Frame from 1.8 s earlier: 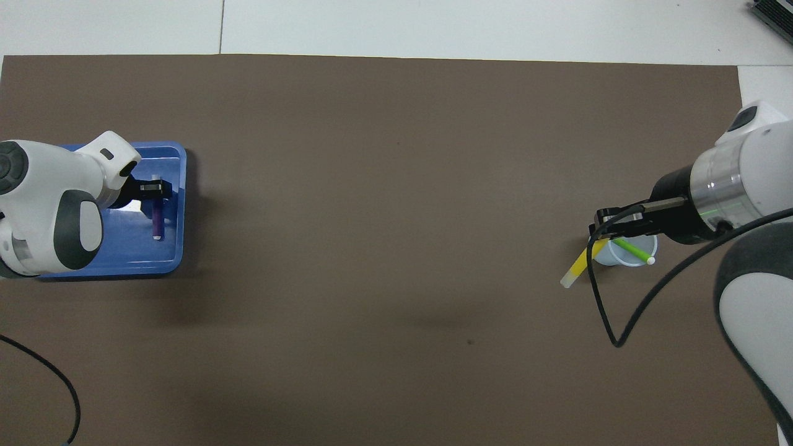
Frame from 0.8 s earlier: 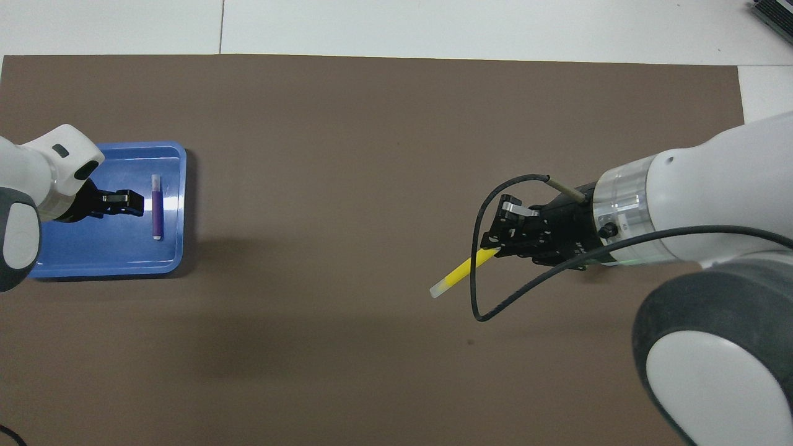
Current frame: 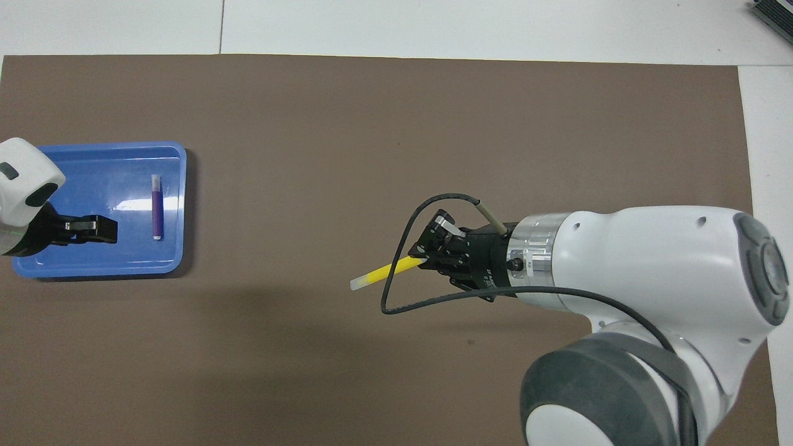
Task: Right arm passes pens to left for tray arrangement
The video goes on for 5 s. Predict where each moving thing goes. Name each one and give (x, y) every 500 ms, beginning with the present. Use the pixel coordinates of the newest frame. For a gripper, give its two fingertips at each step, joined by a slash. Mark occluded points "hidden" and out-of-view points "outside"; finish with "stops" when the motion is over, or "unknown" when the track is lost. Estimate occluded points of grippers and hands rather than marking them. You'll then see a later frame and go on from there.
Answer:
yellow pen: (389, 270) (357, 238) (336, 229) (307, 227) (275, 244) (271, 237) (271, 231) stops
robot's left gripper: (109, 235)/(63, 237) (126, 244)/(64, 249) (126, 251)/(66, 278) (131, 231)/(96, 286) (156, 217)/(145, 275) (180, 220)/(176, 280) (212, 222)/(211, 282) (233, 216)/(235, 276) (241, 212)/(243, 270) (252, 209)/(256, 262) (258, 202)/(261, 254)
robot's right gripper: (421, 261)/(414, 253) (393, 237)/(389, 227) (371, 229)/(368, 218) (333, 236)/(331, 225) (302, 256)/(299, 246) (306, 246)/(304, 235) (308, 240)/(307, 230) (308, 240)/(307, 229) (302, 239)/(300, 228) stops

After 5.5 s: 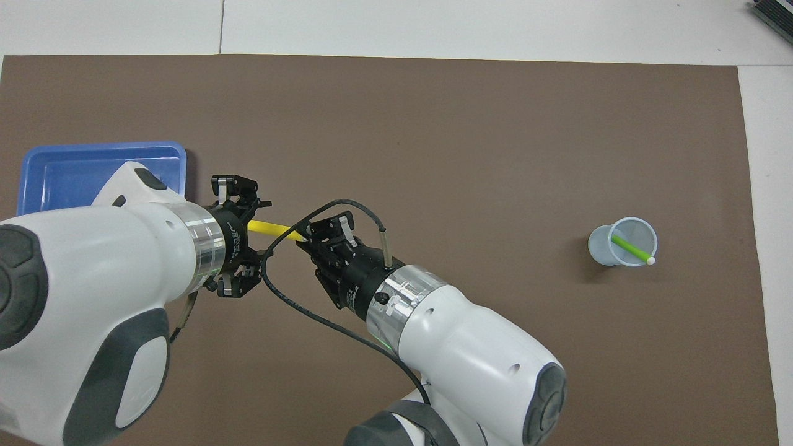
yellow pen: (270, 228) (271, 228) (273, 227) (273, 227) (274, 228) (274, 228) (274, 229) (274, 229) (254, 231) (172, 230) (88, 242)
robot's left gripper: (262, 203)/(264, 248) (263, 206)/(265, 245) (264, 210)/(265, 241) (264, 215)/(265, 235) (265, 218)/(265, 231) (265, 219)/(266, 230) (265, 219)/(266, 231) (265, 220)/(266, 231) (249, 220)/(247, 231) (167, 212)/(162, 222) (85, 224)/(76, 231)
robot's right gripper: (301, 238)/(300, 227) (302, 237)/(301, 226) (304, 236)/(302, 225) (306, 234)/(303, 224) (307, 234)/(305, 224) (308, 233)/(306, 223) (320, 250)/(309, 210) (414, 248)/(375, 216) (518, 247)/(467, 249) (631, 235)/(583, 255) (677, 245)/(633, 269)

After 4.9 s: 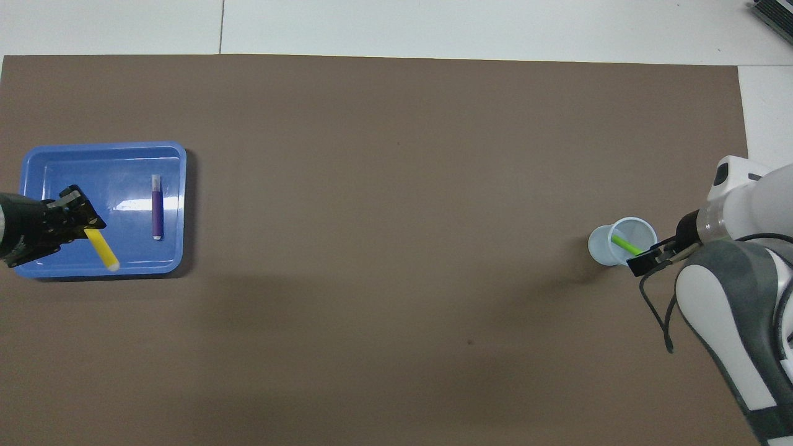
yellow pen: (97, 240) (57, 246) (63, 236) (83, 221) (96, 216) (128, 217) (130, 214) stops
green pen: (631, 249) (631, 249) (631, 249) (631, 249) (631, 249) (631, 249) (631, 249) (631, 248) (637, 245) (637, 239) (554, 227)
robot's left gripper: (95, 221)/(87, 229) (58, 234)/(47, 238) (69, 226)/(59, 228) (89, 211)/(80, 212) (99, 207)/(91, 208) (133, 206)/(125, 208) (133, 205)/(126, 207) (134, 205)/(126, 207) (140, 203)/(118, 209) stops
robot's right gripper: (677, 242)/(632, 265) (678, 251)/(638, 273) (676, 249)/(640, 267) (675, 261)/(647, 274) (665, 248)/(635, 260) (652, 248)/(624, 259) (655, 250)/(632, 259) (647, 254)/(639, 258) (665, 254)/(657, 258) (667, 245)/(659, 249) (572, 239)/(563, 239)

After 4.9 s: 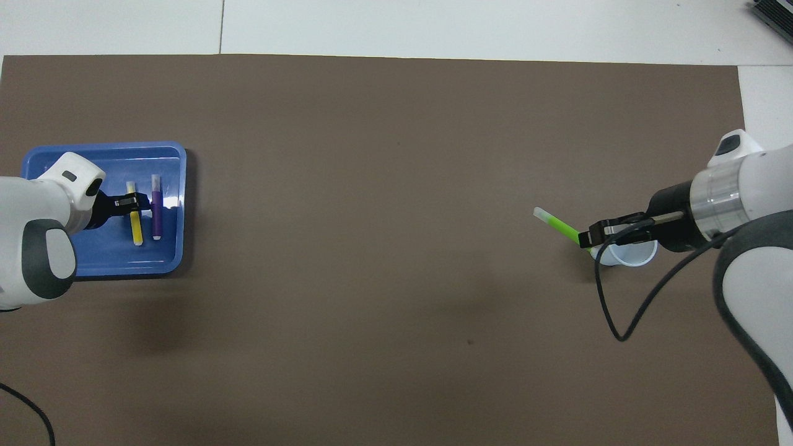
green pen: (563, 228) (503, 220) (433, 211) (394, 207) (375, 208) (362, 209) (359, 209) stops
robot's left gripper: (144, 203)/(120, 208) (145, 207)/(118, 213) (113, 229)/(79, 236) (80, 260)/(39, 270) (88, 261)/(49, 277) (150, 205)/(131, 238) (215, 163)/(210, 202) (270, 180)/(264, 217) (289, 214)/(271, 248) (305, 205)/(283, 240) (323, 190)/(301, 225)
robot's right gripper: (589, 241)/(580, 241) (491, 233)/(482, 229) (429, 226)/(421, 220) (397, 224)/(390, 217) (391, 222)/(385, 215) (369, 230)/(362, 223) (367, 230)/(360, 222) stops

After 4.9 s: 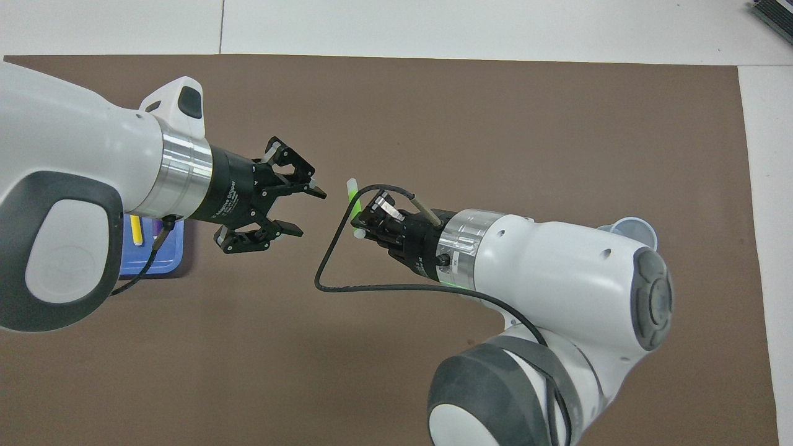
robot's left gripper: (317, 192)/(295, 227) (350, 171)/(328, 205) (350, 169)/(331, 198) (354, 170)/(336, 197) (363, 179)/(345, 206) (365, 183)/(347, 208) (365, 187)/(350, 207) (363, 191)/(352, 206) (359, 195)/(351, 205) stops
robot's right gripper: (363, 229)/(356, 221) (363, 229)/(356, 221) (363, 229)/(356, 221) (363, 229)/(356, 221) (363, 229)/(356, 221) (363, 229)/(356, 221) (363, 229)/(356, 221) (363, 229)/(356, 221) (366, 226)/(359, 218) (369, 229)/(357, 214) (386, 246)/(348, 205)

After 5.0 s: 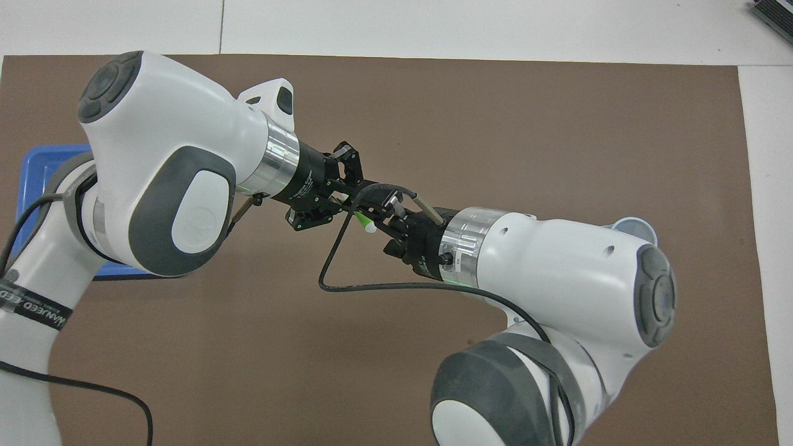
green pen: (354, 208) (339, 198) (280, 187) (177, 188) (99, 195) (43, 206) (8, 213) (0, 217) (4, 217) (21, 221) (43, 220)
robot's left gripper: (360, 197)/(353, 206) (343, 189)/(336, 198) (253, 170)/(246, 178) (165, 172)/(156, 178) (99, 182)/(90, 187) (58, 192)/(48, 196) (14, 205)/(4, 207) (1, 206)/outside (16, 210)/(5, 211) (36, 211)/(26, 212) (56, 209)/(46, 209)
robot's right gripper: (386, 246)/(348, 204) (423, 235)/(376, 212) (437, 230)/(387, 212) (459, 225)/(408, 212) (512, 238)/(457, 228) (538, 236)/(480, 230) (562, 241)/(502, 238) (573, 242)/(513, 240) (613, 241)/(548, 246) (697, 223)/(630, 226) (711, 243)/(644, 245)

